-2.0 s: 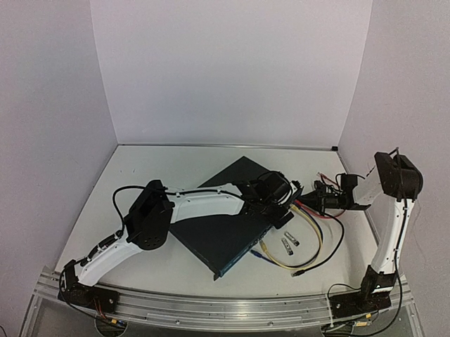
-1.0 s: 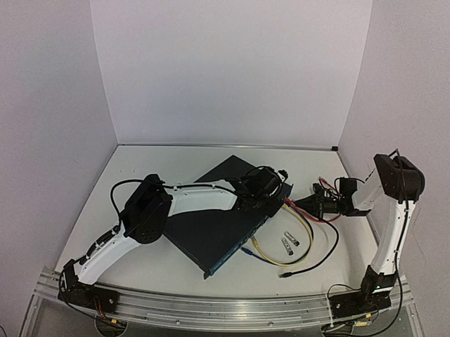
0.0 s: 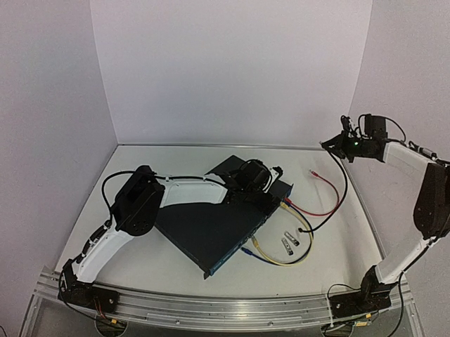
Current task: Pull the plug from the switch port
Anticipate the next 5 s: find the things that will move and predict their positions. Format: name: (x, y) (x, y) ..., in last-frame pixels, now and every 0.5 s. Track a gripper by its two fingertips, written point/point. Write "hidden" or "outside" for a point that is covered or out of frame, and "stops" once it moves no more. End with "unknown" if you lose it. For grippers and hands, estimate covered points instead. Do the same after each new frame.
black ethernet cable: (345, 193) (349, 159) (323, 157) (295, 165) (289, 174) stops
robot's left gripper: (257, 189)/(275, 204) (248, 182)/(270, 195) (231, 182)/(255, 193) (230, 184)/(254, 195) (238, 183)/(261, 194) (251, 189)/(271, 204) (260, 191)/(278, 207) stops
robot's right gripper: (323, 145)/(323, 146) (339, 114)/(339, 114) (318, 115)/(318, 115) (300, 128)/(300, 128) (294, 148)/(310, 149) (308, 160)/(315, 173) (298, 183)/(303, 196) (290, 191)/(294, 202) (285, 196)/(288, 204) stops

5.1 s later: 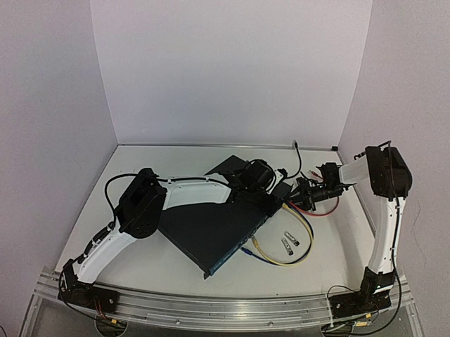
red ethernet cable: (333, 210) (334, 205) (335, 206) (338, 205) (344, 206) (349, 213) stops
yellow ethernet cable: (305, 256) (305, 256) (305, 256) (305, 256) (305, 256) (305, 256) (305, 256) (305, 256) (305, 256) (305, 261) (306, 269)
blue ethernet cable: (301, 258) (300, 259) (300, 261) (300, 262) (300, 262) (300, 262) (300, 262) (300, 262) (300, 262) (300, 266) (300, 272)
robot's right gripper: (284, 199)/(286, 204) (284, 200)/(284, 201) (288, 202)/(288, 202) (290, 204)/(290, 204) (305, 190)/(305, 190) (301, 183)/(308, 189) (284, 194)/(287, 202) (281, 200)/(283, 206) (281, 203)/(281, 205) (281, 204)/(281, 205) (289, 214)/(289, 215)

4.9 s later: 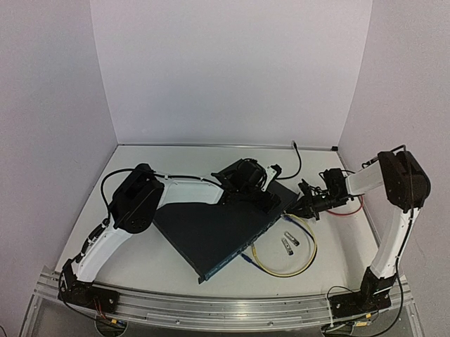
yellow ethernet cable: (306, 268) (306, 272) (306, 270) (310, 274) (313, 276) (313, 276) (313, 275) (313, 272) (312, 274) (309, 283) (312, 278)
blue ethernet cable: (300, 272) (301, 276) (301, 276) (303, 280) (304, 282) (304, 282) (304, 282) (304, 282) (304, 282) (302, 286) (302, 289)
robot's right gripper: (288, 212)/(288, 212) (288, 214)/(288, 215) (290, 214)/(290, 214) (296, 218)/(296, 218) (296, 219)/(299, 224) (295, 218)/(298, 224) (294, 218)/(296, 223) (294, 218)/(294, 218) (294, 219)/(294, 219) (296, 229)/(297, 229) (308, 212)/(311, 217)

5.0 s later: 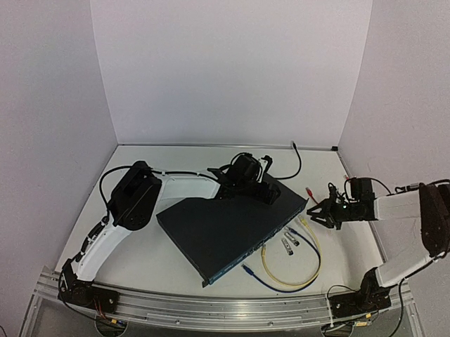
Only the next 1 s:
robot's left gripper: (255, 185)/(276, 193) (187, 154)/(215, 154) (96, 193)/(120, 180)
robot's right gripper: (308, 212)/(311, 217) (333, 193)/(351, 203) (348, 193)/(370, 202)

